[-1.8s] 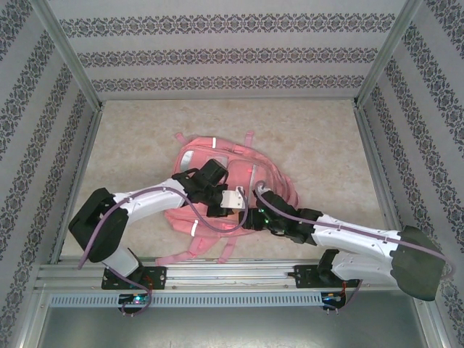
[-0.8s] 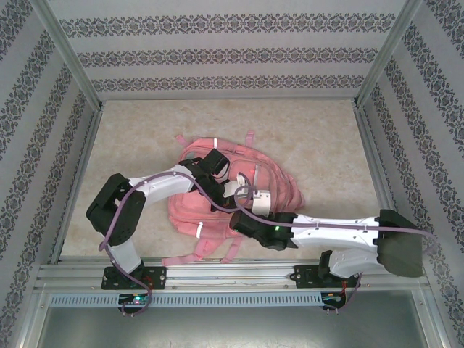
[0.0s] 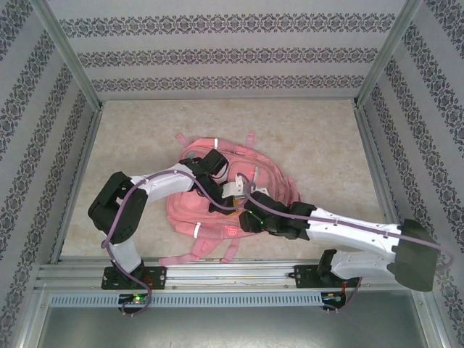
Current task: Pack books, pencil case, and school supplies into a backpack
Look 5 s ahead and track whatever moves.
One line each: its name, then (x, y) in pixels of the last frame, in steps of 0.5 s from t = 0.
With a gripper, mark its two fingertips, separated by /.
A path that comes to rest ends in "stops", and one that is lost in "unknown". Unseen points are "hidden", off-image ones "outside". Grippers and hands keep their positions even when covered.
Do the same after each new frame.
pink backpack: (230, 191) (228, 191) (225, 191) (224, 191) (221, 185) (217, 179) (218, 177) (225, 177) (227, 176) (227, 175) (231, 176)
robot's left gripper: (240, 213)/(240, 213) (238, 212)/(238, 212) (234, 213)/(234, 213) (234, 211)/(234, 211) (233, 206)/(233, 206) (226, 196)/(226, 196) (219, 190)/(218, 193) (222, 188)/(216, 207) (224, 207)/(224, 207) (220, 204)/(220, 204) (208, 170)/(209, 189)
robot's right gripper: (240, 219)/(251, 217) (247, 215)/(247, 215) (253, 217)/(255, 217) (239, 220)/(250, 216) (245, 214)/(245, 214) (254, 204)/(254, 204) (244, 208)/(244, 208) (226, 215)/(226, 215) (233, 217)/(233, 217) (262, 201)/(262, 201) (231, 211)/(231, 211)

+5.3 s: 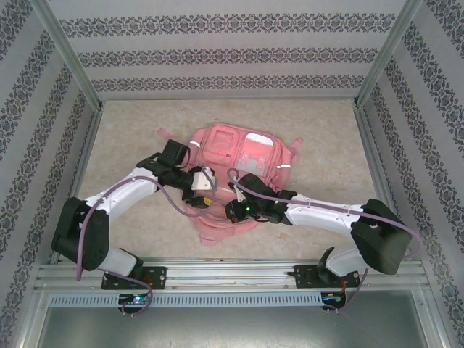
pink backpack: (235, 178) (235, 178) (230, 179) (228, 181) stops
robot's left gripper: (220, 183)/(216, 202) (221, 203)/(221, 203) (219, 198)/(219, 198) (214, 205)/(214, 205) (236, 213)/(231, 226) (239, 201)/(237, 215) (237, 206)/(237, 211) stops
robot's right gripper: (223, 211)/(223, 211) (227, 213)/(227, 213) (265, 196)/(265, 196) (271, 184)/(279, 184) (273, 179)/(285, 181) (258, 188)/(268, 191) (258, 189)/(268, 192) (257, 193)/(264, 200) (253, 193)/(257, 203) (249, 193)/(252, 203) (250, 192)/(251, 200)

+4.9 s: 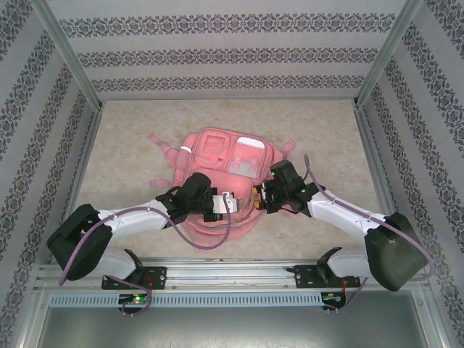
robot's right gripper: (250, 192)/(251, 200) (256, 194)/(257, 201) (254, 193)/(256, 203) (251, 191)/(253, 200) (254, 187)/(255, 196) (249, 191)/(250, 199) (248, 194)/(249, 201) (246, 193)/(247, 200) (248, 194)/(248, 194) (252, 186)/(253, 194) (255, 191)/(260, 185)

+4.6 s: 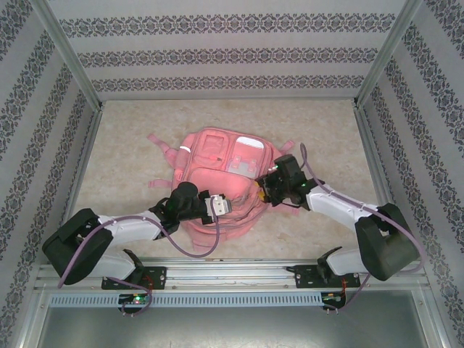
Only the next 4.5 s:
robot's left gripper: (233, 205)/(233, 206) (231, 205)/(231, 206) (231, 206)/(231, 207) (232, 206)/(232, 207) (232, 206)/(232, 206) (232, 204)/(232, 205) (223, 175)/(233, 202) (149, 160)/(174, 167) (149, 165)/(172, 169) (148, 161)/(171, 164)
robot's right gripper: (254, 182)/(256, 190) (256, 201)/(259, 193) (251, 201)/(252, 193) (246, 199)/(246, 189) (246, 195)/(246, 194) (249, 192)/(249, 192) (263, 180)/(280, 159) (300, 173)/(327, 170) (299, 161)/(324, 161) (305, 153)/(330, 155)

